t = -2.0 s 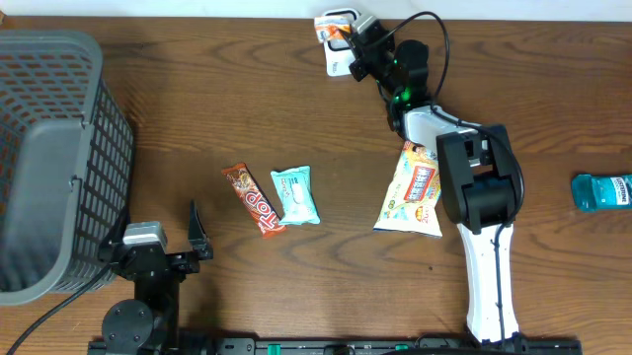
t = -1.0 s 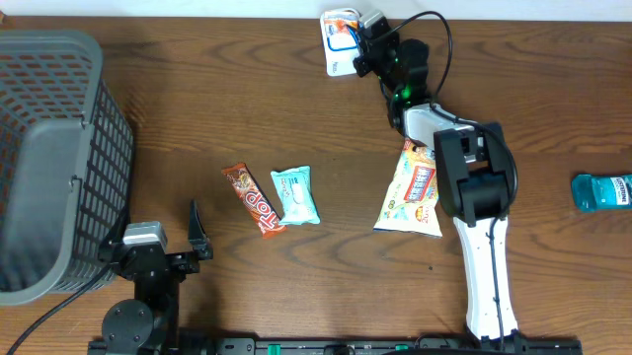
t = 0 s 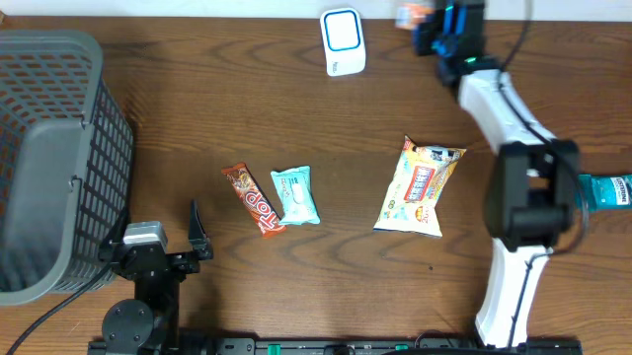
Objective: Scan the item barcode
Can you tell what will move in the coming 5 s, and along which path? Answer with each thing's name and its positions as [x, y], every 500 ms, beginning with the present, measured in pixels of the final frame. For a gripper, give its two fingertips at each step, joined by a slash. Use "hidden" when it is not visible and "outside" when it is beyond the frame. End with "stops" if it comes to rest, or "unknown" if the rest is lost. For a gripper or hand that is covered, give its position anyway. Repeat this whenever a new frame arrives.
small orange packet: [414, 16] [564, 90] hidden [614, 161] stops
yellow snack bag: [418, 187] [418, 187] [418, 187] [418, 187] [418, 187] [418, 187] [418, 187] [419, 191] [422, 197] [421, 205] [405, 223]
robot's right gripper: [443, 17]/[443, 17] [577, 95]/[577, 95] [602, 139]/outside [493, 56]/[551, 69] [375, 126]/[419, 128] [370, 179]/[408, 183] [442, 149]/[498, 172] [407, 179]/[447, 200] [417, 192]/[417, 192] [425, 214]/[425, 214] [409, 214]/[411, 221]

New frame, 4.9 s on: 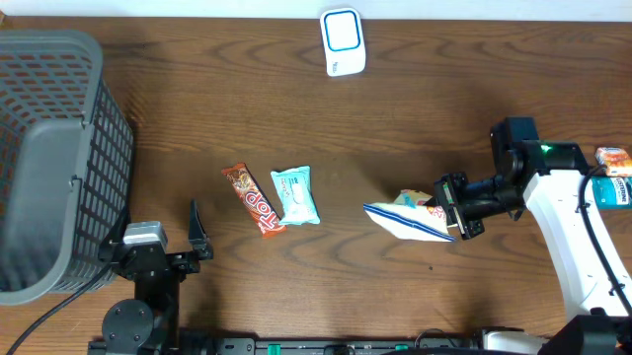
yellow snack bag: [413, 215] [375, 253] [375, 253] [365, 250] [355, 249] [349, 232] [365, 216] [381, 209] [386, 205] [377, 188] [383, 142]
robot's right gripper: [411, 217]/[411, 218] [422, 241]/[422, 241] [404, 220]/[442, 254] [375, 250]/[402, 270] [371, 238]/[371, 238] [360, 239]/[360, 239] [367, 228]/[367, 228] [389, 223]/[389, 223] [388, 219]/[388, 219] [382, 198]/[382, 198] [393, 147]/[393, 147]

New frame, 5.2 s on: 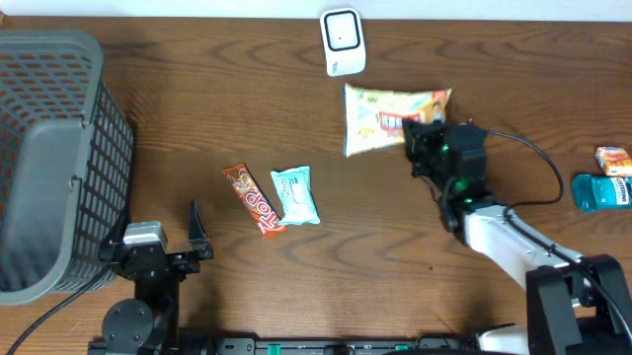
yellow snack bag: [392, 118] [385, 79] [378, 39] [382, 26] [465, 70] [573, 113] [578, 116] stops
robot's left gripper: [128, 207]/[190, 201] [128, 208]/[190, 201] [128, 208]/[190, 201] [128, 208]/[190, 201] [128, 208]/[190, 201] [128, 208]/[190, 201] [128, 207]/[190, 201] [141, 227]/[200, 222] [153, 269]/[207, 267] stops
robot's right gripper: [405, 120]/[405, 120] [387, 43]/[387, 43] [373, 20]/[373, 20] [388, 20]/[388, 20] [525, 41]/[525, 41] [582, 110]/[608, 141] [558, 31]/[592, 69] [325, 122]/[369, 124] [280, 176]/[318, 158] [275, 201]/[302, 183] [303, 202]/[307, 198]

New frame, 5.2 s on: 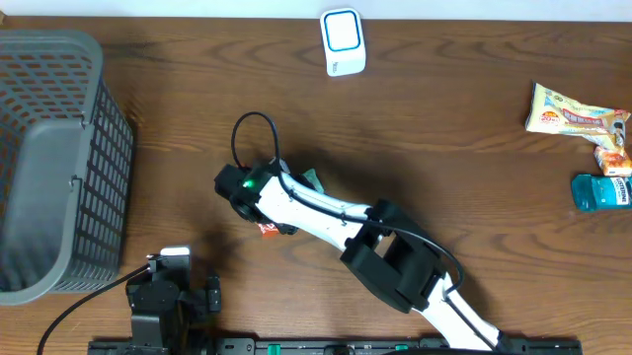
yellow snack bag: [578, 116] [578, 116] [578, 116] [578, 116] [578, 116] [578, 116] [578, 116] [578, 116] [585, 118] [598, 116] [604, 114]
light teal wipes pack: [301, 195] [298, 202] [283, 189] [278, 175] [297, 169] hidden hidden hidden [521, 133] [537, 141] [548, 147]
robot's right gripper: [312, 204]/[313, 204] [295, 220]/[295, 219] [274, 188]/[275, 188] [266, 177]/[266, 177] [301, 147]/[301, 146] [329, 30]/[330, 29] [331, 24]/[332, 23] [366, 48]/[367, 47] [488, 111]/[490, 111] [537, 145]/[571, 149] [450, 95]/[496, 108]

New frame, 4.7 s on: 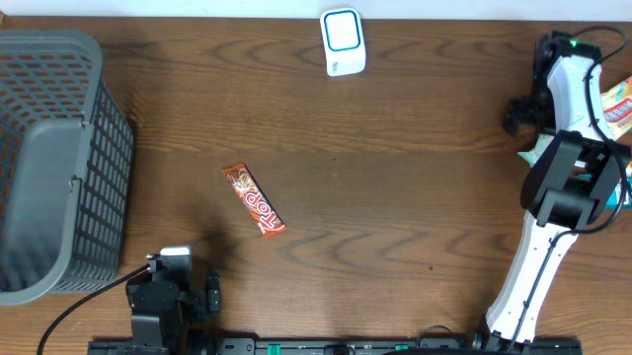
red candy bar: [254, 200] [254, 200] [254, 200] [254, 200] hidden hidden [298, 168] [287, 173] hidden hidden [299, 189]
robot's right gripper: [515, 128]/[562, 138] [389, 107]/[434, 113] [268, 182]/[306, 163] [239, 209]/[263, 180] [250, 209]/[264, 194] [285, 187]/[294, 180] [292, 181]/[315, 162] [287, 181]/[308, 161] [323, 172]/[323, 172] [314, 194]/[314, 194] [306, 203]/[306, 203]

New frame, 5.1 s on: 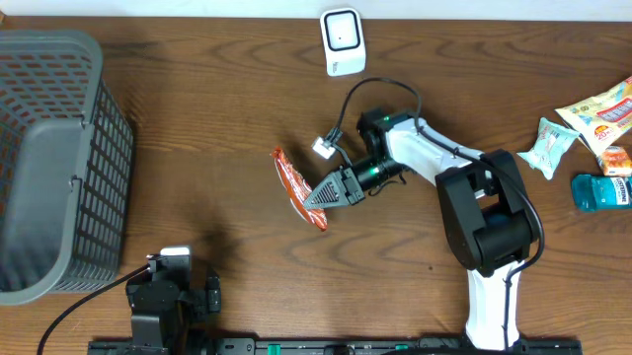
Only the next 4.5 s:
red candy bar: [299, 189] [287, 199] [280, 205] [283, 208] [299, 201] [325, 149] [332, 61] [326, 17] [323, 10] [409, 39]
robot's right gripper: [305, 206]/[305, 206] [288, 220]/[288, 220] [287, 221]/[287, 221] [287, 220]/[287, 220] [299, 218]/[299, 218] [336, 165]/[336, 165] [333, 83]/[333, 83] [331, 29]/[331, 29] [333, 23]/[333, 23] [410, 58]/[410, 58]

